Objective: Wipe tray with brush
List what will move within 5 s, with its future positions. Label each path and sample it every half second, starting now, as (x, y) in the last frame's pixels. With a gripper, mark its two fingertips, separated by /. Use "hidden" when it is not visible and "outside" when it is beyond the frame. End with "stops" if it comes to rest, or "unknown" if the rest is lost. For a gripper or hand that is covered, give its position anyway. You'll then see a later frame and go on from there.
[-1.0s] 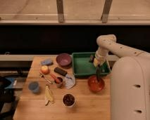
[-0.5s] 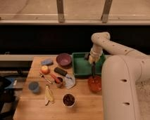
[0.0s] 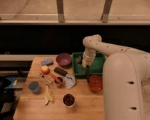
black-handled utensil: (88, 74) (93, 74) (98, 74) (94, 72) (86, 72) (91, 75) (94, 75) (96, 74) (88, 72) (93, 73) (97, 73)
robot's right gripper: (87, 66)/(88, 65) (96, 68)/(96, 68) (103, 67)/(103, 67) (94, 65)/(95, 65) (84, 65)/(85, 64) (88, 67)/(89, 67) (99, 68)/(100, 68) (96, 66)/(97, 65) (87, 65)/(88, 64) (91, 65)/(92, 65) (98, 65)/(99, 65)

